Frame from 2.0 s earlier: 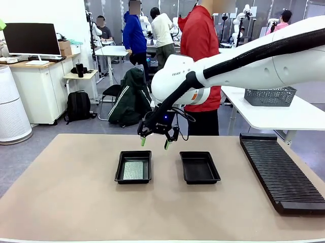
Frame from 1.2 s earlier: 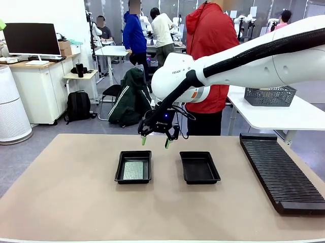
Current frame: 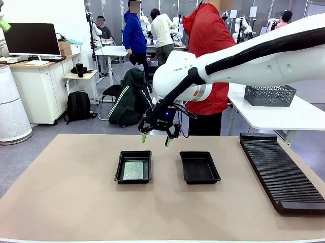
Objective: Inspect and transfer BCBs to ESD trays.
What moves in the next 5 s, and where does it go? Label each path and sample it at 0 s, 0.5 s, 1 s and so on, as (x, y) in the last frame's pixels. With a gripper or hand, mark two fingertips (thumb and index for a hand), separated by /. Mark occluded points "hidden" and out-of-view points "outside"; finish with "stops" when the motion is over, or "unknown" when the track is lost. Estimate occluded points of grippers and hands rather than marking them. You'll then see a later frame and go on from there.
hand on the left: outside outside outside outside (251, 68)/(254, 71) (255, 58)/(258, 60) (255, 58)/(258, 60) (255, 57)/(258, 60) (254, 58)/(257, 60) (253, 59)/(256, 62) (251, 60)/(254, 63)
robot's left gripper: (7, 29)/outside (60, 53)/(32, 62) (108, 99)/(83, 104) (123, 128)/(100, 132) (126, 145)/(104, 146) (131, 158)/(110, 159) (134, 162)/(112, 163) (132, 162)/(112, 163) (131, 164)/(111, 165) (131, 164)/(111, 165) (129, 165)/(114, 166)
robot's right gripper: (165, 145)/(144, 141) (184, 135)/(163, 126) (206, 136)/(186, 124) (215, 137)/(197, 123) (214, 138)/(199, 122) stops

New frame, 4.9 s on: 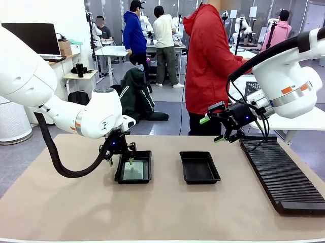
black plastic tray: (134, 167) (134, 167) (134, 167) (132, 168) (132, 167) (129, 165) (115, 163) (84, 160) (68, 161) (55, 164) (53, 167)
pale green circuit board: (134, 171) (134, 171) (134, 171) (131, 171) (132, 170) (129, 169) (116, 167) (86, 164) (69, 165) (56, 168) (55, 171)
hand on the left: (251, 60)/(254, 63) (249, 60)/(253, 63) (247, 61)/(251, 63) (247, 61)/(251, 63) (248, 59)/(251, 61) (249, 56)/(252, 58) (248, 55)/(251, 58) (242, 58)/(245, 61) (240, 61)/(242, 64) (238, 64)/(240, 67) (235, 65)/(237, 68)
hand on the right: outside outside outside outside outside outside outside (249, 58)/(253, 61) outside outside (232, 65)/(235, 67)
robot's left gripper: (130, 164)/(113, 165) (126, 165)/(115, 166) (122, 166)/(119, 166) (120, 165)/(119, 165) (120, 165)/(120, 165) (121, 164)/(120, 164) (109, 161)/(108, 161) (79, 159)/(78, 159) (49, 159)/(49, 159) (43, 162)/(42, 162) (45, 167)/(44, 167)

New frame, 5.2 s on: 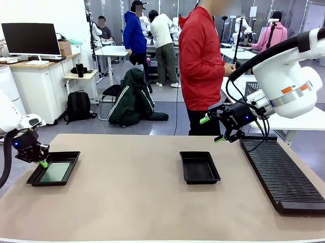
hand on the left: (234, 65)/(236, 68) (241, 64)/(244, 67) outside outside outside outside outside (255, 69)/(257, 72) stops
hand on the right: (232, 65)/(235, 67) outside outside outside outside outside outside (262, 54)/(266, 51) (259, 56)/(264, 54) stops
robot's left gripper: (45, 166)/(44, 167) (48, 165)/(42, 167) (52, 163)/(36, 166) (51, 158)/(30, 161) (48, 152)/(26, 154) stops

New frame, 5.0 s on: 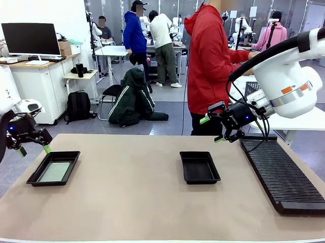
hand on the right: (258, 56)/(263, 54) (255, 58)/(259, 58) (252, 60)/(256, 60) (252, 60)/(256, 61) (252, 61)/(256, 61) (252, 61)/(256, 61) outside outside (243, 64)/(246, 65) (240, 65)/(244, 66) (239, 65)/(243, 66)

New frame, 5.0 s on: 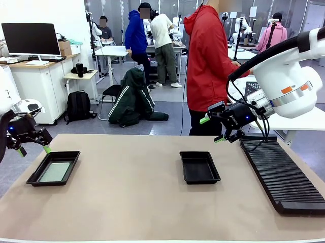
dark green circuit board: hidden hidden hidden hidden (253, 77) (279, 131) (278, 157) (278, 163) stops
hand on the left: (255, 67)/(257, 71) (252, 64)/(254, 68) (246, 63)/(249, 66) (240, 65)/(243, 67) (198, 96)/(197, 104) (180, 108)/(181, 113) (180, 111)/(182, 116) (179, 114)/(179, 119) (178, 119)/(178, 123) (180, 125)/(180, 129) (184, 129)/(182, 133)
hand on the right: (239, 65)/(243, 66) (241, 63)/(245, 63) (242, 63)/(246, 62) (242, 64)/(245, 63) (253, 68)/(258, 71) (280, 125)/(286, 127) (282, 151)/(287, 154) outside outside outside (221, 102)/(223, 106)
robot's right gripper: (214, 140)/(201, 123) (214, 140)/(201, 123) (214, 140)/(201, 123) (214, 140)/(201, 123) (214, 140)/(201, 123) (214, 140)/(201, 123) (214, 140)/(201, 123) (214, 140)/(201, 123) (214, 140)/(201, 123) (216, 140)/(202, 123) (259, 131)/(243, 120)

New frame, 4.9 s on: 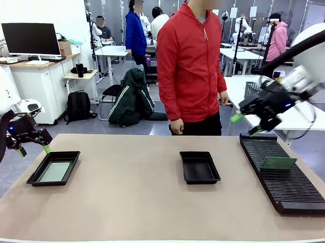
hand on the left: (182, 130)/(181, 134) (190, 125)/(188, 129) (217, 113)/(215, 117) (222, 116)/(220, 119) (224, 121)/(221, 125) (224, 125)/(221, 129) stops
robot's right gripper: (246, 135)/(230, 122) (306, 101)/(298, 103) outside outside outside (317, 110)/outside (296, 135)/(312, 151) (284, 146)/(296, 163) (278, 151)/(288, 169) (276, 152)/(285, 169) (276, 152)/(284, 169)

